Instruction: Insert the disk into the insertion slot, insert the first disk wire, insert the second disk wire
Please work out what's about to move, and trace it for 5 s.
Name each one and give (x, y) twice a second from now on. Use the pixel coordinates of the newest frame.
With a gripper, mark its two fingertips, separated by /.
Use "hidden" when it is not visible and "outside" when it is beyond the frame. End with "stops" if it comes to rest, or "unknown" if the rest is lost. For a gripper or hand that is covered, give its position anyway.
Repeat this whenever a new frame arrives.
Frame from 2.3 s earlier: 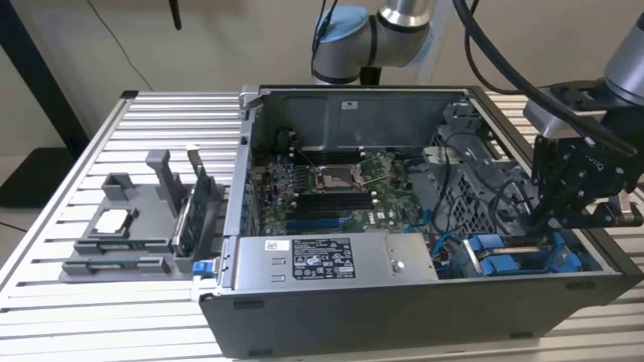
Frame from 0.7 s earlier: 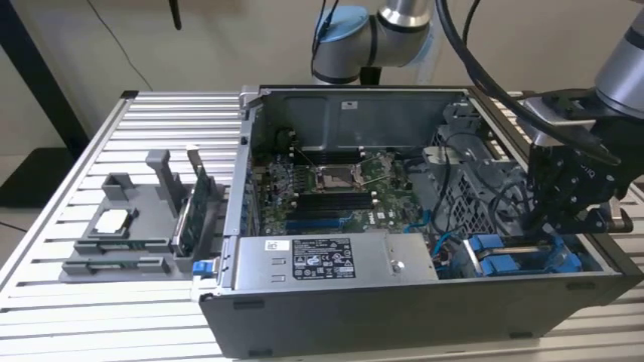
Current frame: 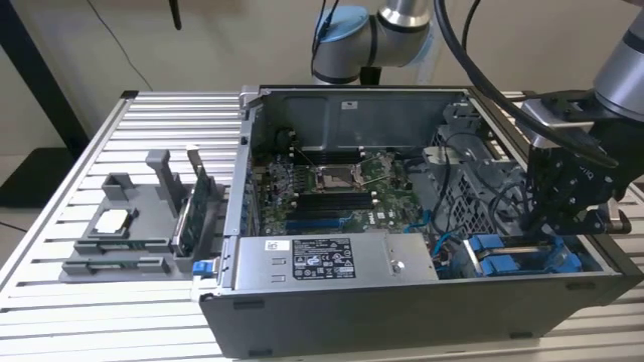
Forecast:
gripper: (530, 233)/(535, 239) (530, 233)/(534, 239) (535, 223)/(542, 234) (544, 210)/(552, 222) (549, 204)/(557, 216) (550, 203)/(559, 215) (559, 201)/(568, 212) (566, 200)/(575, 211) (564, 202)/(572, 212) (559, 203)/(568, 214) (561, 206)/(565, 211)

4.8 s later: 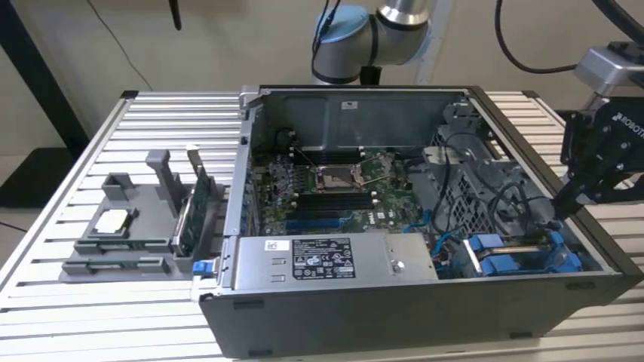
gripper: (560, 204)/(567, 213) (562, 206)/(565, 210) (563, 203)/(568, 209) (564, 200)/(575, 214) (562, 203)/(573, 217) (561, 204)/(572, 218) (563, 207)/(570, 216) (565, 209)/(570, 215) (569, 211)/(571, 213) (570, 210)/(576, 218) (569, 212)/(578, 223)

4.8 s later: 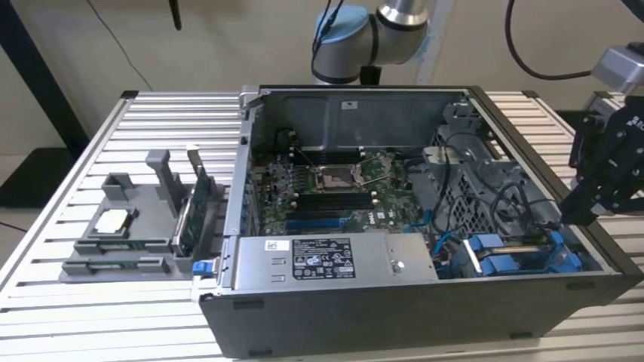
thin black disk data cable: (537, 204) (537, 205) (537, 206) (536, 204) (535, 202) (533, 200) (532, 198) (528, 193) (519, 189) (511, 187) (502, 186)
gripper: (569, 210)/(579, 222) (567, 213)/(577, 225) (566, 214)/(575, 226) (569, 219)/(574, 224) (569, 219)/(573, 223) (567, 216)/(569, 220) (563, 209)/(566, 213) (559, 201)/(562, 205) (549, 196)/(552, 200) (535, 192)/(538, 196) (521, 191)/(523, 195)

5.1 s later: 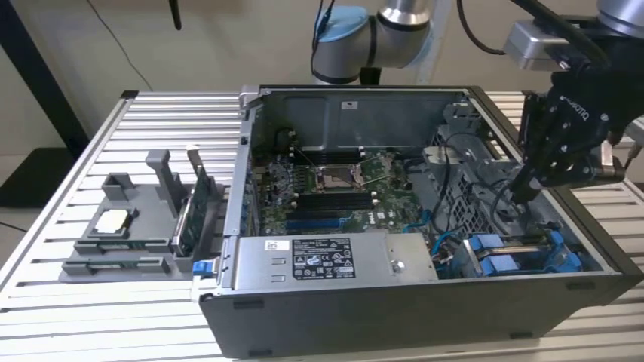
thin black disk data cable: (500, 186) (499, 189) (498, 191) (497, 194) (496, 196) (496, 197) (499, 198) (500, 200) (500, 202) stops
gripper: (520, 192)/(522, 196) (516, 199)/(518, 203) (514, 204)/(516, 208) (514, 205)/(516, 209) (515, 207)/(517, 211) (518, 209)/(520, 213) (524, 210)/(526, 214) (525, 213)/(527, 217) (522, 217)/(524, 222) stops

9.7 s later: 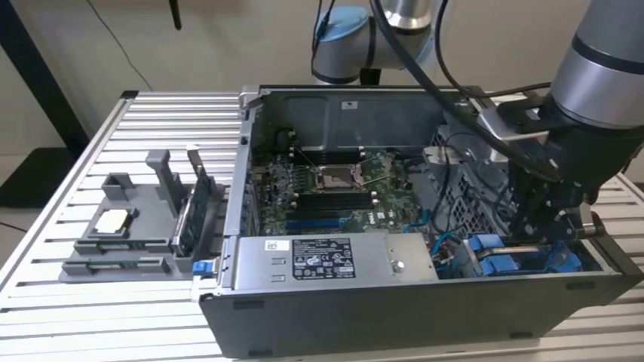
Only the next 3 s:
gripper: (519, 232)/(522, 236) (517, 235)/(520, 239) (520, 222)/(529, 236) (529, 210)/(538, 224) (538, 197)/(548, 212) (541, 193)/(551, 208) (541, 193)/(551, 207)

